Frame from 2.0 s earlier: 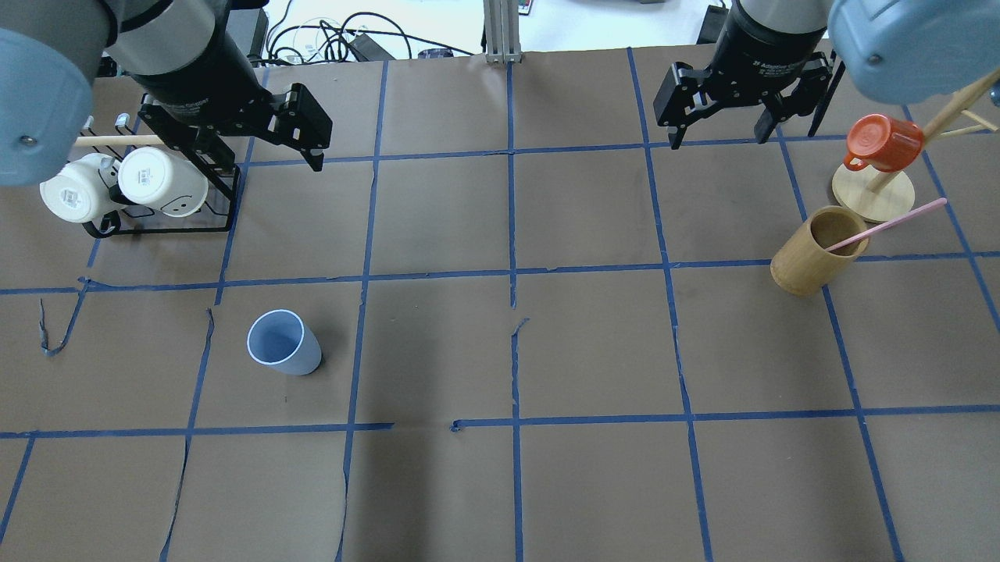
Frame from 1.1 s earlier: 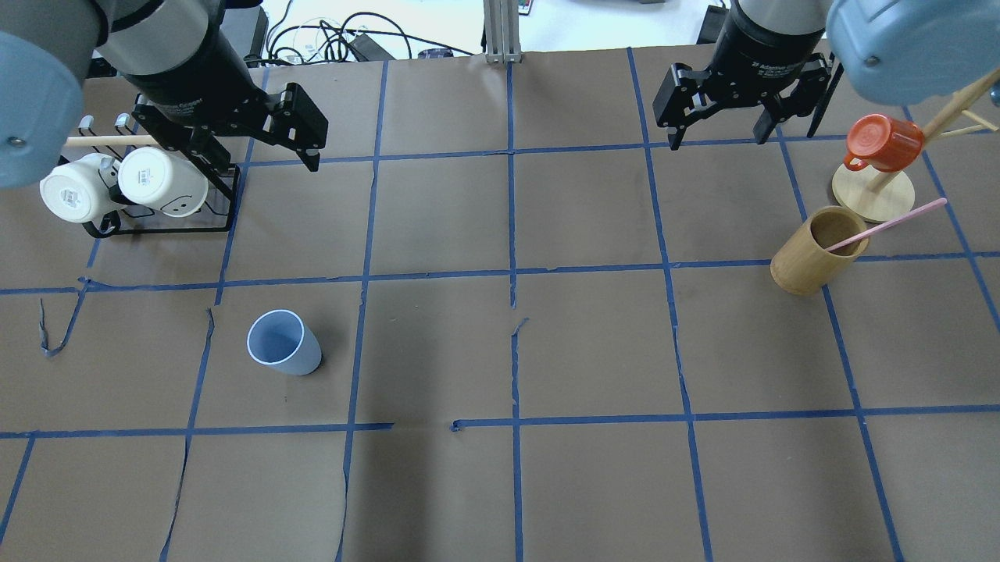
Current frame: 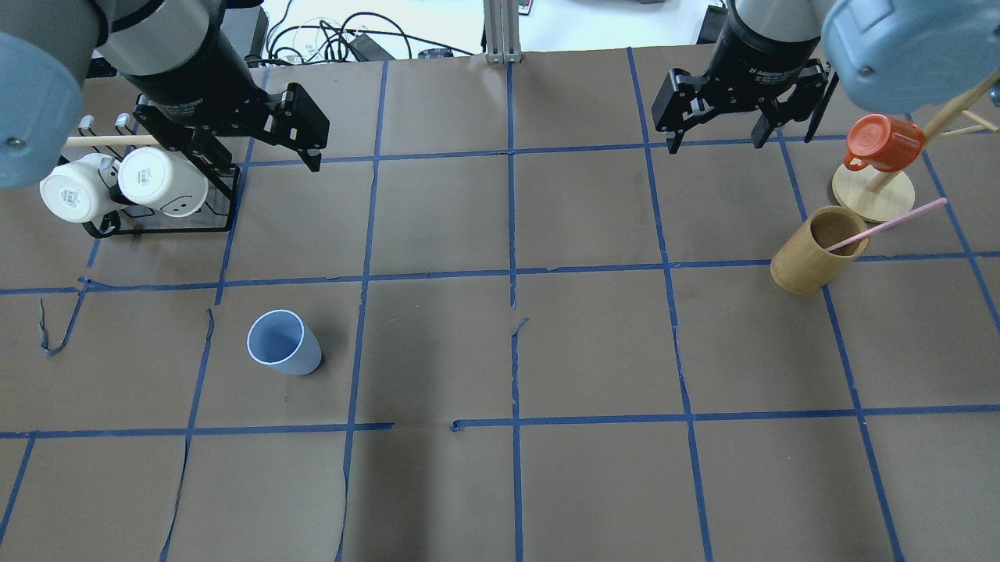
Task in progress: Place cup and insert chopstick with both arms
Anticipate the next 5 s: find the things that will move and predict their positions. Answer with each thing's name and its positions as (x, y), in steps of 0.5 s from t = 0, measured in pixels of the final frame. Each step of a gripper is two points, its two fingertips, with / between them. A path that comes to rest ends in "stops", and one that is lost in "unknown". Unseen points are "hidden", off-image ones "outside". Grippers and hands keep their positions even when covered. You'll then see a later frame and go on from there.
light blue cup: (284, 342) (284, 342) (284, 342) (284, 342) (284, 342) (284, 342) (284, 342) (284, 342) (284, 342) (332, 287) (380, 233)
robot's left gripper: (232, 166)/(314, 164) (230, 166)/(312, 164) (229, 166)/(312, 164) (229, 166)/(311, 164) (230, 167)/(312, 164) (248, 205)/(325, 202) (263, 308)/(329, 301) (283, 345)/(337, 339) (302, 339)/(316, 338) (314, 291)/(317, 290) (402, 224)/(405, 224)
robot's right gripper: (674, 147)/(752, 142) (674, 147)/(752, 143) (672, 147)/(749, 143) (669, 146)/(746, 143) (668, 146)/(746, 143) (668, 146)/(745, 143) (681, 147)/(756, 143) (758, 165)/(828, 155) (827, 189)/(874, 154) (888, 220)/(902, 169) (910, 228)/(901, 172)

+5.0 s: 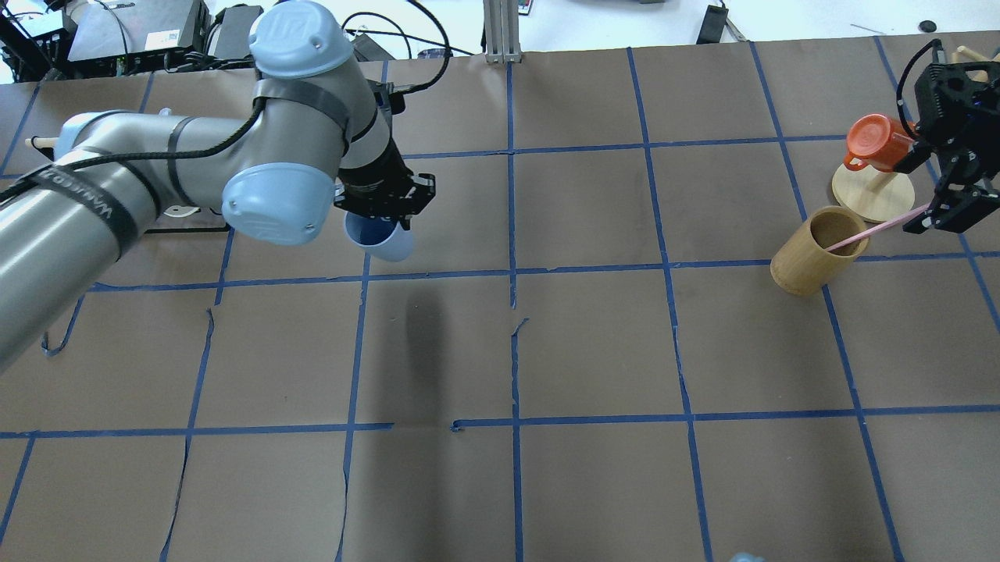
light blue cup: (380, 233) (433, 213) (486, 194) (497, 193) stops
pink chopstick: (880, 228) (880, 228) (880, 228) (880, 228) (879, 228) (877, 226) (877, 222) (880, 203) (861, 175) (753, 151) (629, 134)
robot's left gripper: (402, 224)/(405, 224) (477, 192)/(480, 192) (506, 189)/(509, 189) (517, 194)/(521, 194) (492, 174)/(534, 174) (416, 166)/(488, 162) (348, 243)/(428, 240) (276, 256)/(357, 253) (273, 235)/(354, 230) (273, 229)/(353, 225) (272, 225)/(352, 220)
robot's right gripper: (910, 228)/(901, 172) (916, 232)/(907, 181) (907, 234)/(898, 188) (907, 231)/(901, 193) (909, 230)/(904, 201) (909, 221)/(908, 214) (914, 217)/(913, 212) (942, 188)/(941, 183) (945, 142)/(946, 137) (770, 128)/(775, 123) (620, 126)/(626, 124)

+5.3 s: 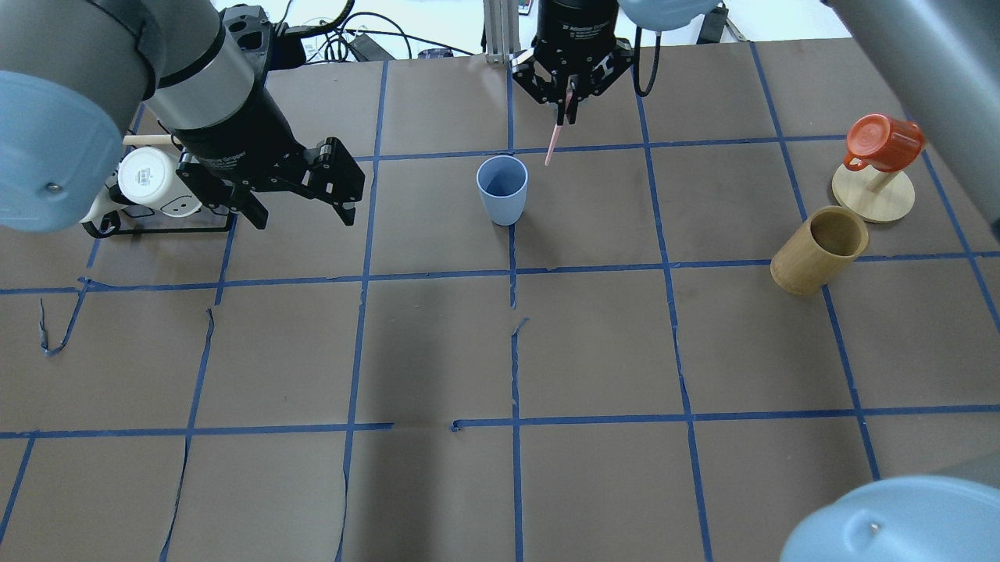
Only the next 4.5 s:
pink chopstick: (558, 125) (528, 140) (504, 153) (498, 170) (495, 192) stops
robot's right gripper: (564, 120)/(571, 119) (511, 137)/(518, 137) (500, 150)/(507, 151) (498, 155)/(505, 156) (498, 146)/(516, 148) (600, 99)/(636, 96) (686, 148)/(765, 136) (695, 150)/(780, 137) stops

